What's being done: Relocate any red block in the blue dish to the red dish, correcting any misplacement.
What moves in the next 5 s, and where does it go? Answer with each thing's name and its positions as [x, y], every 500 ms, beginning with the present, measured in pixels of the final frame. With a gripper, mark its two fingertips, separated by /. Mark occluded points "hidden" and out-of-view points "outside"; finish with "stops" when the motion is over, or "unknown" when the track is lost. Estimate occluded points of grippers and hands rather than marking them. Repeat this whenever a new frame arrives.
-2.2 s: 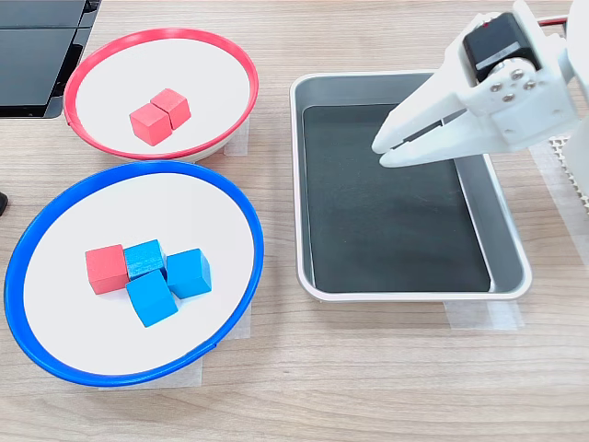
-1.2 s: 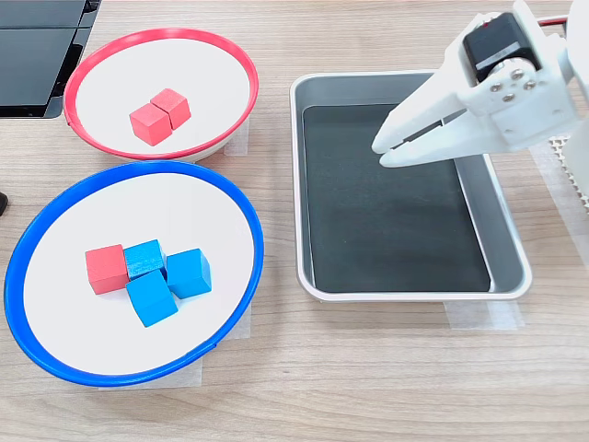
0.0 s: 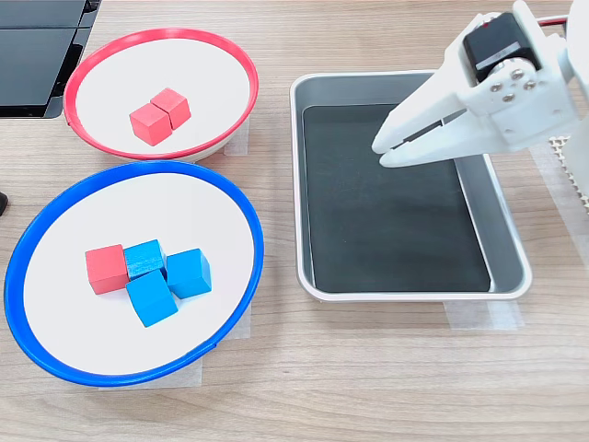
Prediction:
red block: [107, 269] [107, 269] [107, 269] [107, 269] [107, 269] [107, 269] [107, 269] [107, 269] [106, 268] [106, 267] [106, 212]
gripper: [377, 157]/[377, 156] [377, 157]/[377, 156] [382, 146]/[382, 145] [284, 109]/[284, 109] [168, 173]/[168, 173] [152, 247]/[110, 243] [131, 253]/[84, 250] [128, 246]/[85, 243] [111, 269]/[71, 267] [116, 274]/[93, 273] [127, 271]/[122, 271]

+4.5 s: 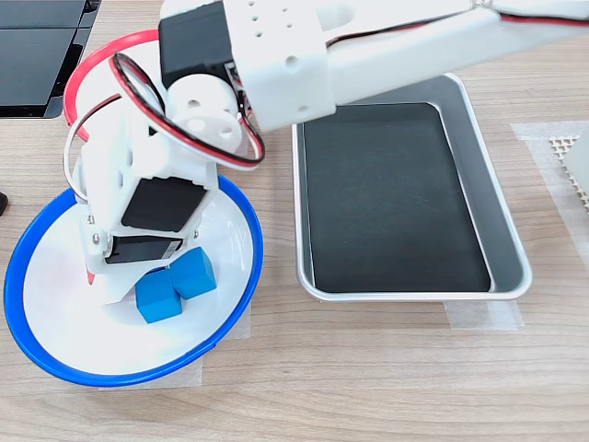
red block: [106, 267] [106, 212] [105, 157] [121, 99] [190, 77] [208, 114] [194, 130] stops
gripper: [116, 274]/[93, 273] [127, 271]/[122, 271] [96, 254]/[94, 254] [142, 123]/[141, 123] [204, 75]/[203, 74] [224, 131]/[223, 130] [193, 154]/[192, 153] [199, 145]/[197, 144] [219, 139]/[200, 129] [204, 125]/[172, 102] [196, 86]/[195, 85]

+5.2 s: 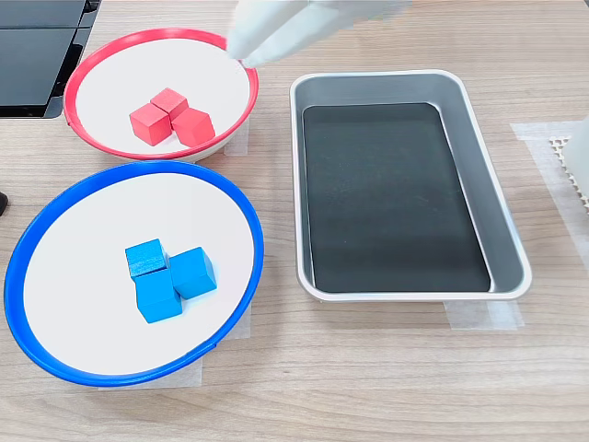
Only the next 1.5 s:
gripper: [239, 74]/[239, 74] [347, 127]/[347, 126] [367, 158]/[367, 157] [377, 168]/[377, 167]

